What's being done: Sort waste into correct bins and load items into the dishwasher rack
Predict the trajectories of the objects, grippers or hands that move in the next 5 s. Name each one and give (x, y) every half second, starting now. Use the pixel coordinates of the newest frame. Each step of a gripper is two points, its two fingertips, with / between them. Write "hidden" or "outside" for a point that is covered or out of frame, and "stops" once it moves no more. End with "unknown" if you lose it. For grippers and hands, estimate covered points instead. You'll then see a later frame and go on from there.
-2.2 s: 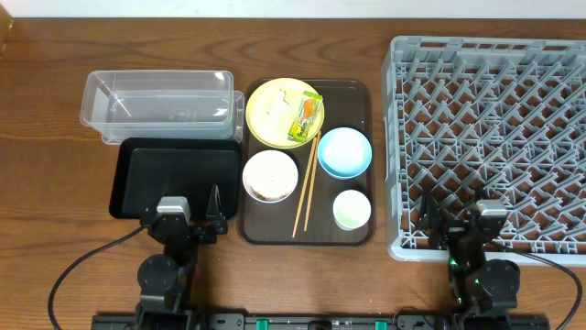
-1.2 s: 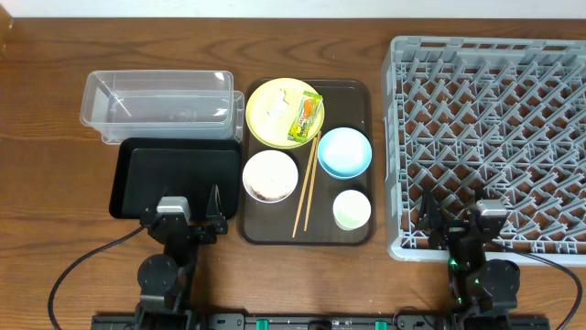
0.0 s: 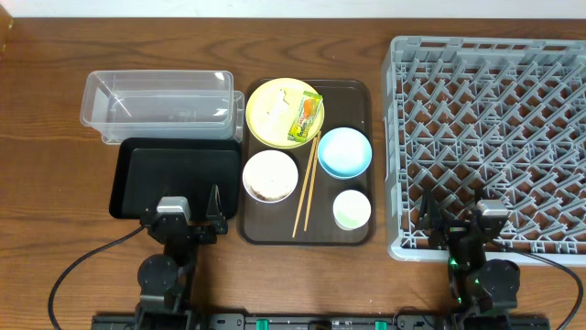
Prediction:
robot's left gripper: (169, 188)/(214, 188) (173, 192)/(218, 191) (172, 181)/(218, 180) (178, 172)/(222, 170) (198, 135)/(240, 136) (249, 96)/(283, 108) (260, 116)/(287, 127) (267, 122)/(281, 128) (266, 126)/(281, 132) (273, 125)/(274, 125) (237, 86)/(238, 86)
robot's right gripper: (426, 187)/(474, 187) (443, 175)/(494, 182) (437, 159)/(489, 164) (431, 154)/(482, 157) stops

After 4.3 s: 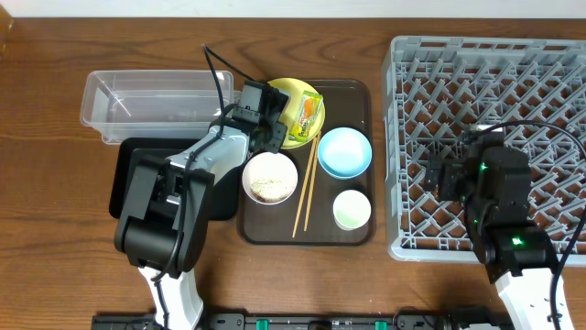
robot's left gripper: (272, 128)/(275, 129) (265, 100)/(266, 100) (203, 99)/(205, 97) (209, 89)/(226, 83) (277, 100)/(294, 104) (296, 120)/(312, 125) (294, 127)/(310, 132) (289, 125)/(310, 132) (291, 129)/(303, 133) (295, 129)/(296, 129) (238, 91)/(239, 91)

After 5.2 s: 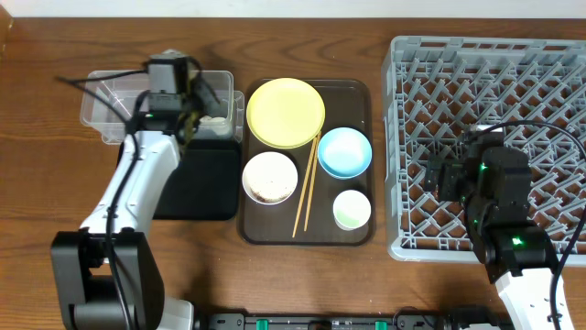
white bowl: (270, 178) (270, 178) (270, 178) (270, 178) (278, 178) (283, 179) (282, 179) (282, 179) (282, 179) (278, 176) (276, 174)
leftover rice: (269, 187) (269, 187) (269, 187) (269, 187) (277, 187) (282, 187) (281, 187) hidden hidden hidden hidden
robot's left gripper: (198, 94)/(200, 93) (194, 101)/(212, 88) (266, 143)/(288, 145) (280, 172)/(299, 177) (287, 180)/(302, 184) (289, 174)/(304, 179) (295, 176)/(310, 180) (303, 184)/(314, 187) (307, 186)/(311, 187) (302, 182)/(305, 183) (300, 186)/(302, 187)

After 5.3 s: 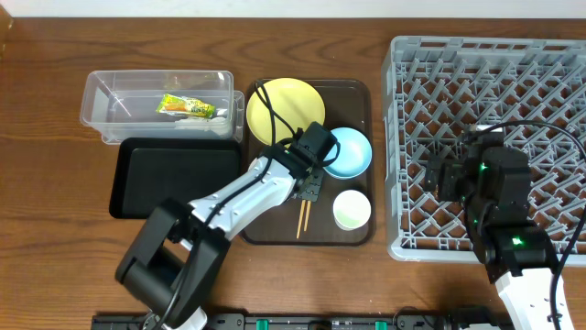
white bowl: (276, 172) (258, 163) (215, 167) (196, 168) (197, 166) (198, 164) (198, 159) (197, 155) (188, 157) (182, 155) (179, 150)
leftover rice: hidden hidden (211, 178) (190, 178) (188, 178) (190, 180) (191, 183) stops
robot's left gripper: (299, 184)/(300, 184) (285, 173)/(286, 173) (239, 161)/(240, 161) (211, 154)/(212, 154) (210, 152)/(210, 152) (214, 151)/(215, 150) (207, 142)/(207, 142) (191, 135)/(191, 134) (179, 135)/(178, 134) (173, 135)/(173, 134) (172, 132)/(171, 132)

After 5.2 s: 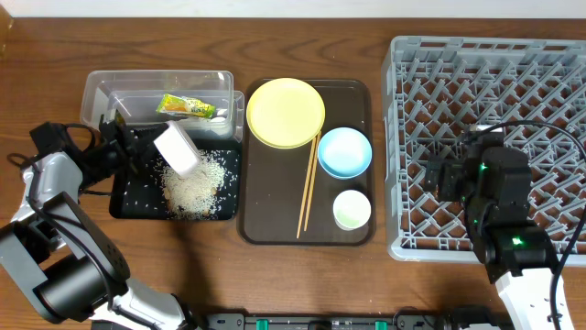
white bowl: (178, 148) (192, 143) (247, 158) (260, 162) (272, 165) (279, 168) stops
white cup: (352, 210) (352, 210) (352, 210) (352, 210) (352, 210) (347, 201) (334, 178) (322, 156) (331, 148) (346, 145) (361, 141)
robot's left gripper: (168, 127)/(168, 126) (193, 124)/(193, 123) (275, 154)/(275, 154) (292, 172)/(296, 172) (287, 157)/(306, 163) (319, 175)/(337, 183) (332, 202)/(336, 204) (319, 173)/(320, 173) (316, 112)/(317, 112) (339, 136)/(339, 136) (350, 147)/(350, 147)
robot's right gripper: (430, 155)/(481, 157) (430, 155)/(481, 157) (430, 155)/(481, 157) (430, 155)/(481, 157) (430, 155)/(481, 157) (430, 155)/(481, 157) (430, 155)/(481, 157) (427, 148)/(478, 149) (370, 157)/(403, 137) (355, 161)/(369, 125) (356, 164)/(364, 129)

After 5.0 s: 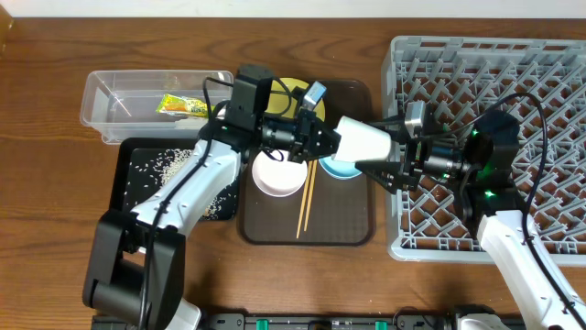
white cup: (361, 141) (361, 141) (365, 137) (393, 134) (460, 163) (482, 178) (480, 188) (477, 188) (480, 179) (478, 177) (474, 177)
robot's left gripper: (350, 147)/(350, 147) (350, 148)/(351, 147) (344, 145)/(349, 142) (276, 139)/(285, 136) (239, 132)/(250, 130) stops
robot's right gripper: (356, 164)/(364, 129) (357, 159)/(363, 132) (358, 158)/(365, 136) (388, 144)/(408, 138) (458, 163)/(487, 170) (474, 169)/(504, 177) (470, 186)/(499, 193) (466, 185)/(494, 193) (469, 175)/(498, 183) (471, 162)/(500, 170) (464, 170)/(491, 178)

